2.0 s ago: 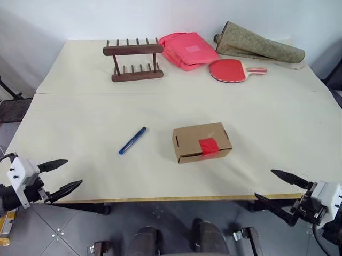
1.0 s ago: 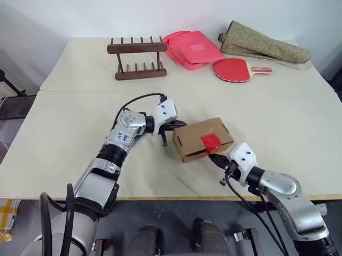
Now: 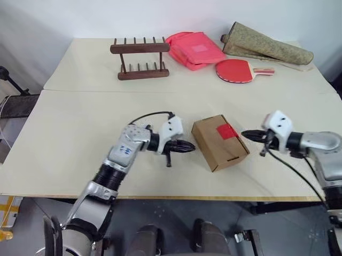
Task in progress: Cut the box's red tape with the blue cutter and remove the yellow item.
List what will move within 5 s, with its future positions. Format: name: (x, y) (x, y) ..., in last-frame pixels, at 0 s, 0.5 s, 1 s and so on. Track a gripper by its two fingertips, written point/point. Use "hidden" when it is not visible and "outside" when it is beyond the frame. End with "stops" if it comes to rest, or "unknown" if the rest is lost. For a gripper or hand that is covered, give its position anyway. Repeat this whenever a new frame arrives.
blue cutter: (139, 139) (135, 141) (141, 140) (137, 141) (144, 146) (166, 165) (189, 185) stops
left gripper: (195, 147)/(195, 149) (94, 133)/(106, 151) (37, 159)/(60, 172) (120, 144)/(137, 154) (132, 145)/(143, 152) (155, 163)/(160, 169) (178, 180)/(177, 185) stops
right gripper: (242, 132)/(242, 134) (241, 130)/(235, 161) (228, 137)/(220, 170) (243, 149)/(235, 182) (246, 150)/(233, 178) (228, 165)/(221, 187) (211, 180)/(208, 196) (206, 180)/(206, 184) (196, 178)/(197, 183) (203, 183)/(204, 187) (195, 184)/(195, 189)

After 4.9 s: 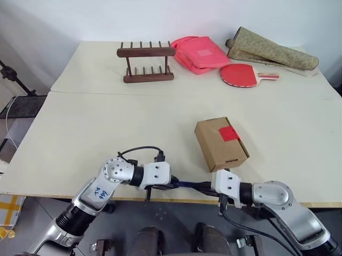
blue cutter: (192, 185) (185, 182) (186, 180) (190, 178) (190, 178) (184, 182) (184, 180) (185, 179) (185, 179) (187, 178) (188, 177)
left gripper: (179, 181)/(178, 186) (173, 177)/(172, 183) (174, 175)/(173, 181) (177, 174)/(176, 180) (177, 173)/(176, 180) (177, 170)/(176, 183) (159, 166)/(159, 185) (167, 167)/(167, 191) (176, 168)/(176, 188) (179, 173)/(178, 181) (180, 174)/(179, 179)
right gripper: (192, 185)/(192, 188) (209, 181)/(204, 192) (204, 177)/(197, 184) (195, 177)/(188, 181) (195, 178)/(188, 182) (193, 176)/(189, 180) (204, 177)/(201, 181) (220, 177)/(215, 191) (239, 178)/(230, 204) (241, 171)/(230, 198) (225, 173)/(217, 191)

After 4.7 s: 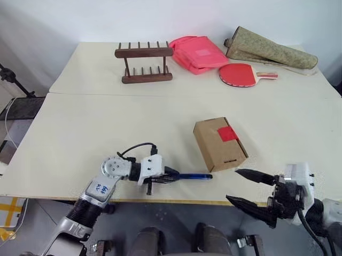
right gripper: (235, 171)/(226, 196) (219, 175)/(212, 188) (206, 177)/(200, 182) (203, 177)/(199, 181) (201, 177)/(197, 181) (201, 177)/(197, 181) (201, 177)/(197, 181) (201, 174)/(196, 177) (208, 169)/(203, 171) (219, 162)/(215, 171) (221, 162)/(216, 176)

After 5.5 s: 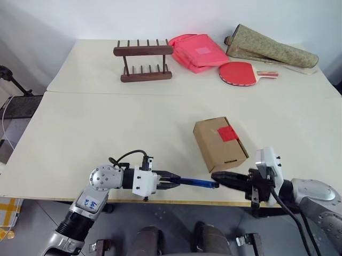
blue cutter: (191, 182) (191, 182) (191, 181) (191, 181) (191, 181) (186, 179) (192, 165) (198, 152) (197, 151) (196, 151) (190, 146)
left gripper: (181, 177)/(180, 185) (181, 177)/(180, 184) (181, 177)/(181, 184) (181, 176)/(181, 184) (181, 176)/(180, 183) (175, 174)/(175, 181) (180, 160)/(180, 167) (185, 146)/(185, 154) (185, 146)/(184, 154) (184, 147)/(183, 154) (178, 144)/(179, 150)
right gripper: (213, 173)/(211, 177) (213, 169)/(207, 177) (204, 179)/(196, 186) (199, 178)/(194, 183) (203, 174)/(198, 180) (223, 161)/(219, 169) (217, 156)/(211, 163) (211, 150)/(203, 158) (206, 149)/(199, 156) (203, 148)/(197, 155) (209, 132)/(203, 140)

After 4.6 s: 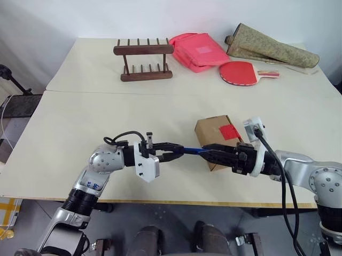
blue cutter: (196, 151) (189, 145) (181, 139) (183, 135) (189, 138) (191, 140) (202, 137) (213, 133) (230, 124) (249, 114) (253, 119)
left gripper: (184, 147)/(183, 154) (177, 143)/(177, 149) (170, 139)/(172, 145) (171, 135)/(173, 141) (178, 135)/(178, 142) (181, 137)/(181, 144) (165, 133)/(167, 141) (149, 128)/(153, 137) (164, 120)/(167, 127) (207, 118)/(207, 120) (216, 125)/(216, 127)
right gripper: (202, 147)/(198, 153) (210, 128)/(204, 136) (219, 109)/(209, 119) (218, 110)/(206, 125) (206, 132)/(199, 145) (203, 135)/(195, 144) (215, 133)/(209, 140) (228, 130)/(223, 136) (245, 122)/(240, 126) (260, 112)/(256, 116) (263, 117)/(259, 121)

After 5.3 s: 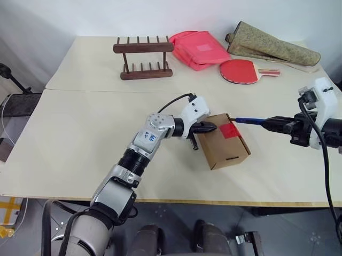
cardboard box with red tape: (222, 141) (222, 142) (223, 144) (225, 147) (224, 148) (216, 147) (213, 145) (215, 145) stops
blue cutter: (253, 122) (250, 126) (250, 131) (258, 148) (271, 144) (302, 127) (289, 143) (277, 151) stops
left gripper: (217, 126)/(217, 128) (218, 127)/(218, 129) (223, 132)/(223, 134) (225, 136)/(225, 138) (222, 133)/(222, 135) (192, 126)/(192, 129) (174, 135)/(174, 137) (195, 133)/(195, 135) (208, 136)/(208, 138) stops
right gripper: (264, 120)/(260, 124) (262, 124)/(258, 128) (262, 128)/(258, 132) (268, 145)/(265, 149) (285, 142)/(281, 145) (317, 130)/(314, 133) (288, 142)/(284, 146) (245, 137)/(241, 141) (246, 138)/(231, 146) (248, 134)/(230, 145) (246, 135)/(231, 149)

